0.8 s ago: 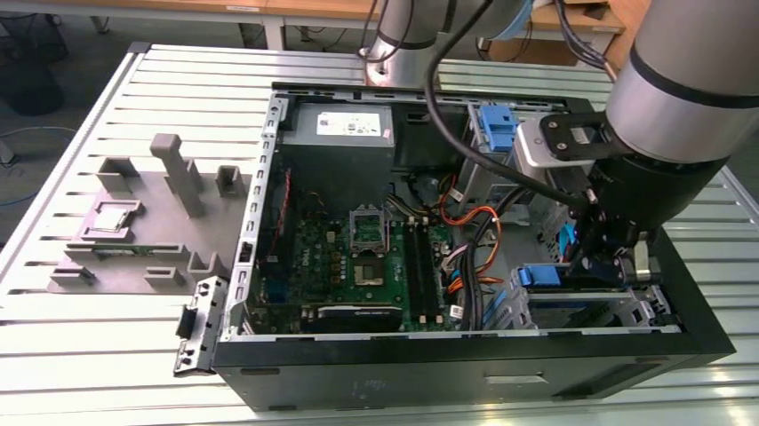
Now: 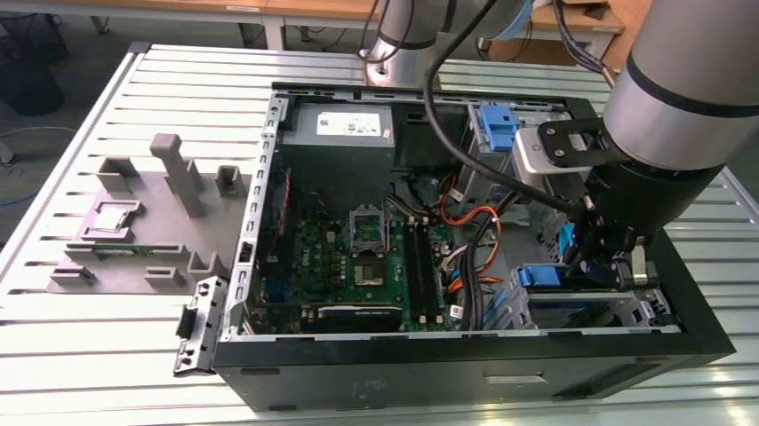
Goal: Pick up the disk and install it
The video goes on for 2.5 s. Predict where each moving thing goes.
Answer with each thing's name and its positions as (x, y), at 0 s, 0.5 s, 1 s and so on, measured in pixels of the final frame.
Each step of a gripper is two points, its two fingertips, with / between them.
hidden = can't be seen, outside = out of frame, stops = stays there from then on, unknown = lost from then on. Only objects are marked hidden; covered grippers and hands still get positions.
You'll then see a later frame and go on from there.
gripper: (580, 264)/(582, 270) (580, 264)/(582, 270) (579, 259)/(584, 275) (581, 255)/(588, 273) (586, 249)/(593, 267) (588, 245)/(595, 264)

